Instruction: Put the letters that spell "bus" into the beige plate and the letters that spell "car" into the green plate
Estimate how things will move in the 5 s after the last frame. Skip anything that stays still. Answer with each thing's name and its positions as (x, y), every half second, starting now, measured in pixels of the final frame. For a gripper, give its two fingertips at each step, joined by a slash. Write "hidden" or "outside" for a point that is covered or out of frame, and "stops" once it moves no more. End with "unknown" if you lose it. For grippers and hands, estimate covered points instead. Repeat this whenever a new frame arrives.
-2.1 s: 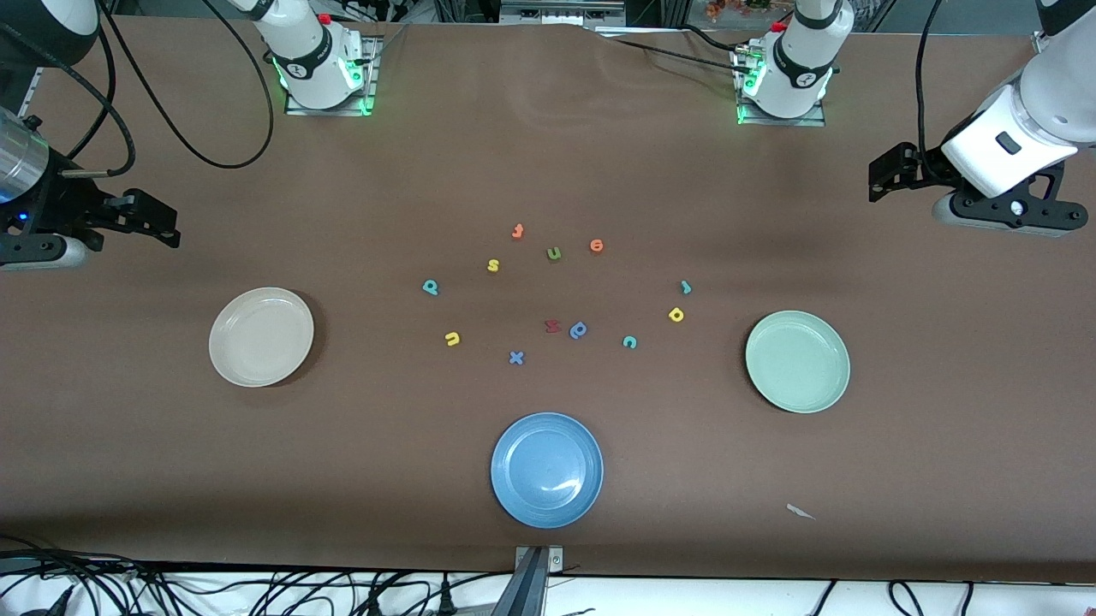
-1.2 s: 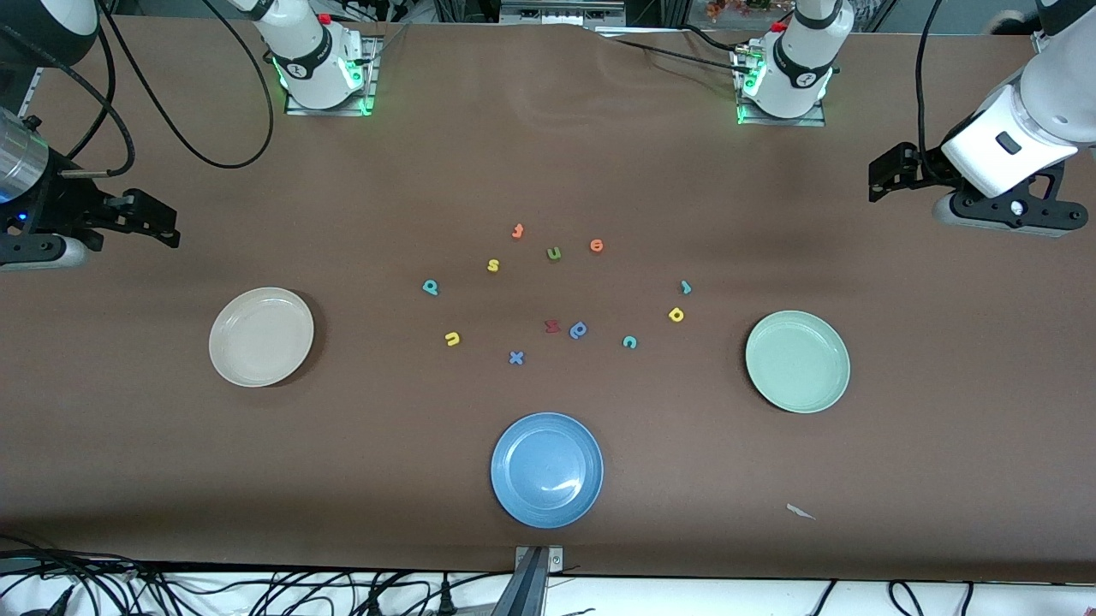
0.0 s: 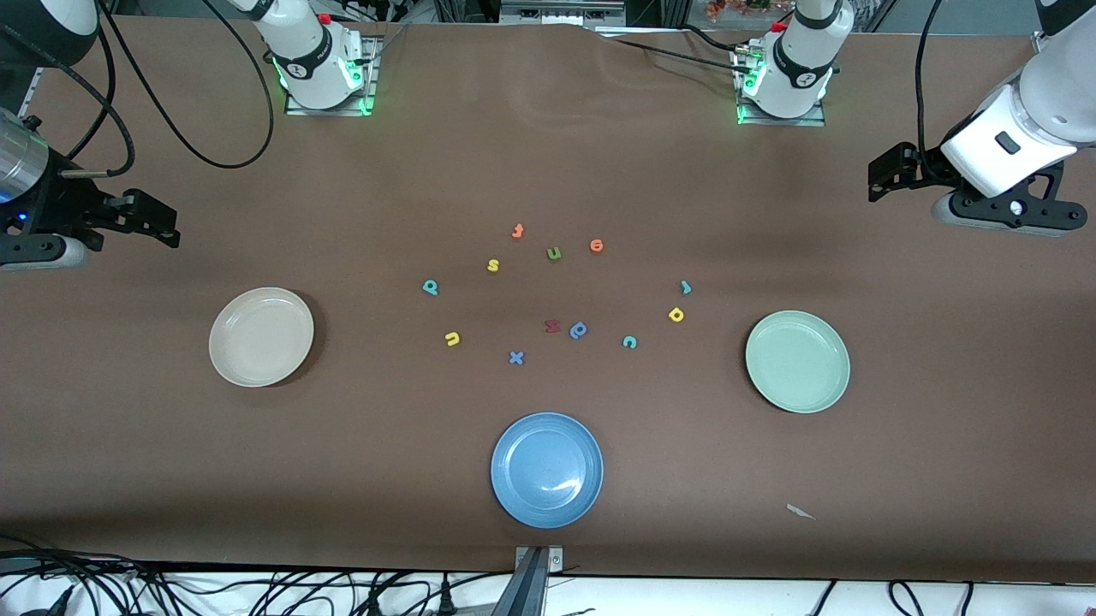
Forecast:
robot's left gripper: (873, 195)/(941, 203) (873, 195)/(941, 203) (873, 195)/(941, 203) (873, 195)/(941, 203) (873, 195)/(941, 203) (873, 195)/(941, 203) (873, 195)/(941, 203) (873, 195)/(941, 203) (873, 195)/(941, 203) (859, 197)/(926, 207) (766, 250)/(822, 262)

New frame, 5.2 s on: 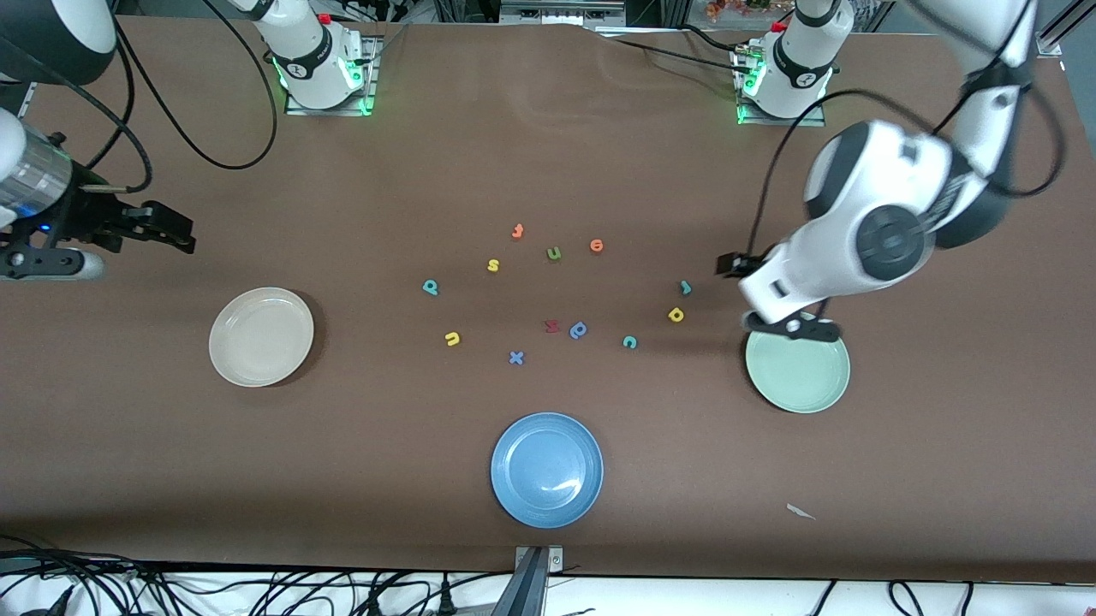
teal letter r: (685, 286) hidden hidden hidden hidden hidden hidden hidden (765, 363) stops
robot's left gripper: (730, 270)/(783, 279) (682, 291)/(729, 294) (672, 288)/(709, 292) (674, 290)/(704, 292) (683, 288)/(694, 289) (686, 292)/(694, 293) (762, 331)/(771, 332) (755, 351)/(777, 354) (659, 323)/(706, 324) (646, 313)/(688, 315) (652, 314)/(681, 317)
robot's right gripper: (124, 246)/(190, 247) (230, 239)/(290, 246) (356, 234)/(409, 240) (437, 230)/(484, 234) (459, 245)/(501, 249) (467, 251)/(505, 254) (478, 259)/(510, 261) (484, 261)/(505, 262) (488, 263)/(499, 264) (481, 272)/(490, 273) (415, 297)/(426, 297)

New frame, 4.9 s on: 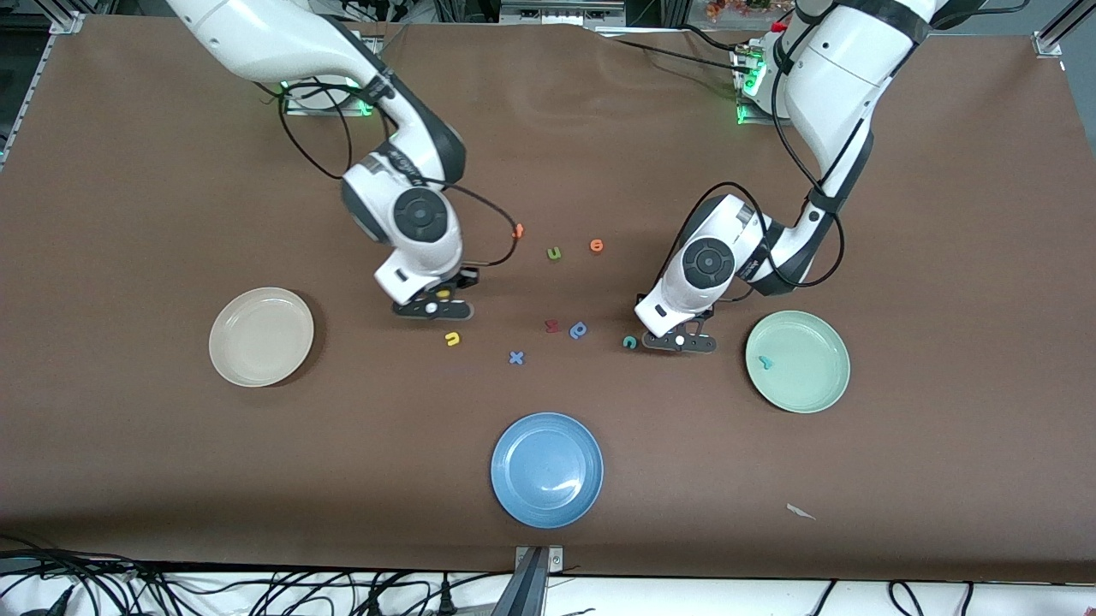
yellow letter s: hidden (346, 341) (294, 359) hidden hidden (271, 347) stops
robot's left gripper: (651, 313)/(682, 316) (661, 314)/(678, 316) (669, 312)/(684, 314) (737, 338)/(753, 342) (774, 347)/(798, 355) (708, 337)/(754, 350) (606, 325)/(651, 339) (615, 342)/(651, 352) (616, 339)/(646, 347) (624, 340)/(636, 344) (678, 349)/(692, 351)
robot's right gripper: (437, 288)/(447, 289) (344, 321)/(355, 319) (274, 337)/(285, 333) (255, 336)/(271, 330) (291, 327)/(335, 309) (370, 306)/(409, 284) (414, 286)/(452, 264) (405, 296)/(441, 272) (413, 296)/(441, 277) (424, 296)/(445, 282) (420, 299)/(439, 286)

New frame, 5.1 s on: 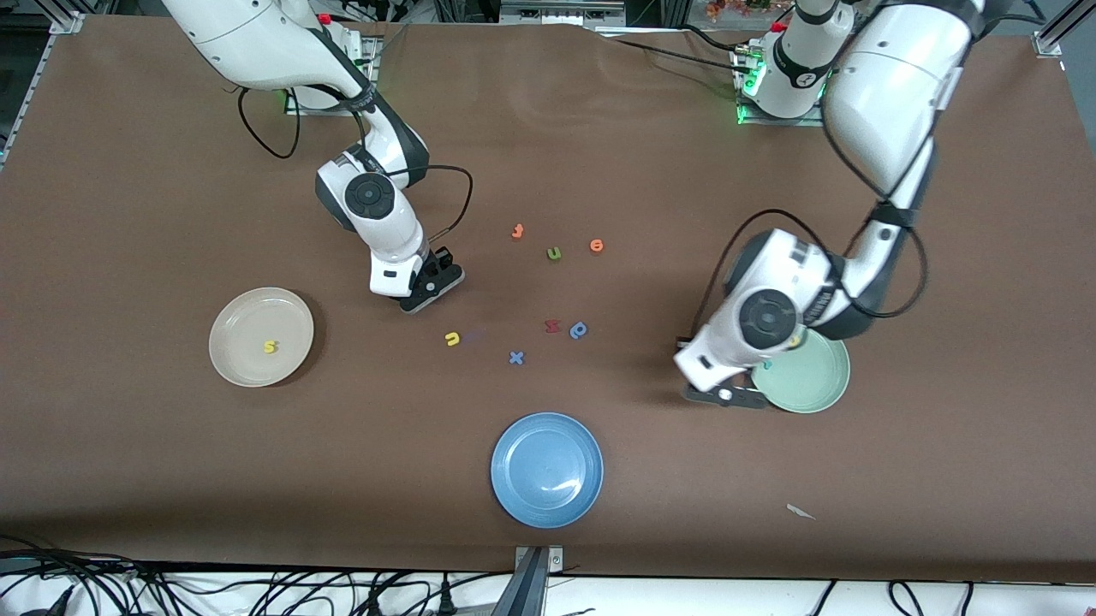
teal letter b: (430, 286) (430, 286) hidden hidden hidden hidden (283, 335) stops
robot's left gripper: (698, 354)/(712, 356) (777, 368)/(791, 371) (795, 366)/(813, 370) (799, 359)/(850, 372) (840, 306)/(908, 320) (886, 237)/(962, 246) (871, 209)/(941, 217) (863, 205)/(934, 213) (866, 202)/(937, 209) (872, 203)/(943, 209) (908, 207)/(980, 214)
robot's right gripper: (420, 299)/(439, 287) (424, 297)/(435, 290) (410, 301)/(422, 294) (319, 336)/(331, 328) (268, 344)/(286, 332) (301, 340)/(344, 321) (379, 327)/(424, 315) (419, 331)/(462, 317) (427, 341)/(468, 327) (431, 342)/(464, 330) (436, 342)/(460, 334)

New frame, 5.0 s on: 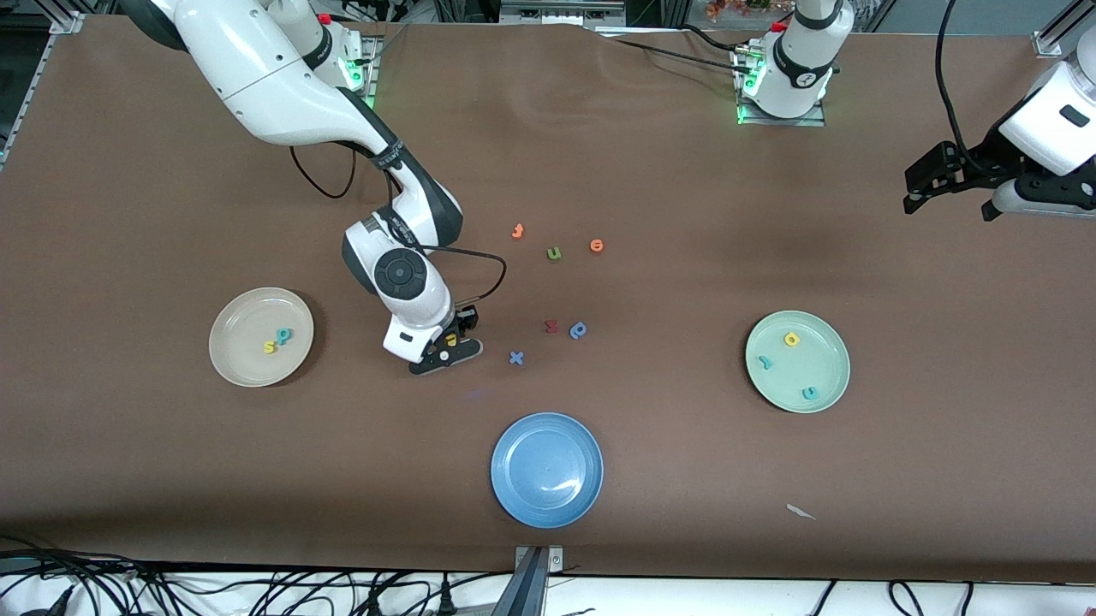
yellow letter u: (452, 339) (452, 341) (454, 343) (440, 352) hidden hidden hidden hidden hidden hidden (250, 327)
robot's right gripper: (436, 342)/(460, 334) (440, 343)/(461, 336) (447, 342)/(460, 338) (439, 346)/(452, 342) (345, 359)/(358, 354) (260, 338)/(273, 331) (253, 333)/(286, 319) (265, 330)/(312, 321) (236, 297)/(288, 288) (157, 242)/(218, 234) (84, 195)/(156, 188)

